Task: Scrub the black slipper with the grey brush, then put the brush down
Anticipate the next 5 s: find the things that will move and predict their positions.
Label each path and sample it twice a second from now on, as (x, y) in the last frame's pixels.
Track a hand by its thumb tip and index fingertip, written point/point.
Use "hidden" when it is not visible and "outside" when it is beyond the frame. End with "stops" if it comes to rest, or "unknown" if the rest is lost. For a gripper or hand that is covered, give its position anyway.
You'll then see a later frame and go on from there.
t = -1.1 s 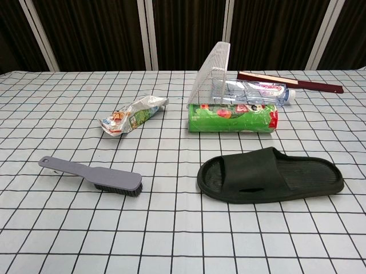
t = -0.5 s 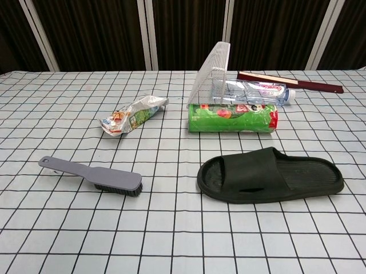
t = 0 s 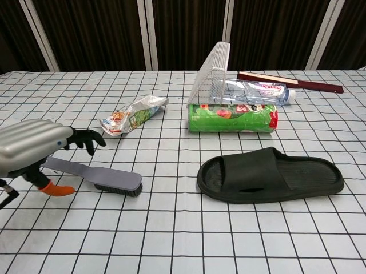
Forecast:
grey brush: (96, 176) (96, 176) (96, 176) (96, 177) (94, 177) (97, 163) (111, 139) (131, 127) (158, 131) (181, 144) (202, 149)
black slipper: (269, 177) (269, 177) (269, 177) (269, 177) (269, 177) (269, 177) (269, 177) (268, 177) (265, 178) (262, 179) (264, 183)
left robot hand: (74, 191)/(105, 145) (101, 191)/(127, 157) (112, 192)/(135, 165) (114, 194)/(133, 171) (116, 191)/(129, 172) (120, 175)/(131, 156) (132, 148)/(143, 131) (155, 133)/(162, 117) (182, 135)/(188, 119) (206, 148)/(212, 134) (227, 155)/(233, 139)
right robot hand: outside outside outside outside outside outside outside (346, 218)/(303, 165) (313, 223)/(274, 171) (311, 229)/(274, 179) (305, 235)/(273, 182)

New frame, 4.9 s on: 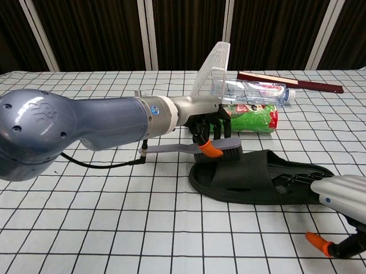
grey brush: (197, 148) (222, 152) (240, 154) (218, 158) (207, 154) (238, 154) (206, 156) (179, 150) (149, 141) (98, 143) (54, 174)
black slipper: (261, 180) (277, 198) (274, 199) (273, 201) (270, 206) (270, 206) (269, 207) (269, 206) (271, 201) stops
left robot hand: (222, 154)/(228, 138) (246, 159)/(252, 143) (267, 159)/(271, 141) (246, 166)/(252, 150) (237, 162)/(241, 146) (268, 159)/(271, 140) (236, 163)/(241, 147) (209, 157)/(215, 142) (178, 148)/(187, 132) (126, 153)/(139, 135) (74, 183)/(95, 160)
right robot hand: (306, 234)/(272, 181) (301, 237)/(277, 185) (294, 244)/(273, 190) (290, 243)/(269, 189) (289, 247)/(265, 192) (285, 251)/(264, 195) (286, 250)/(263, 195) (294, 243)/(266, 189) (325, 218)/(293, 162) (365, 180)/(343, 119) outside

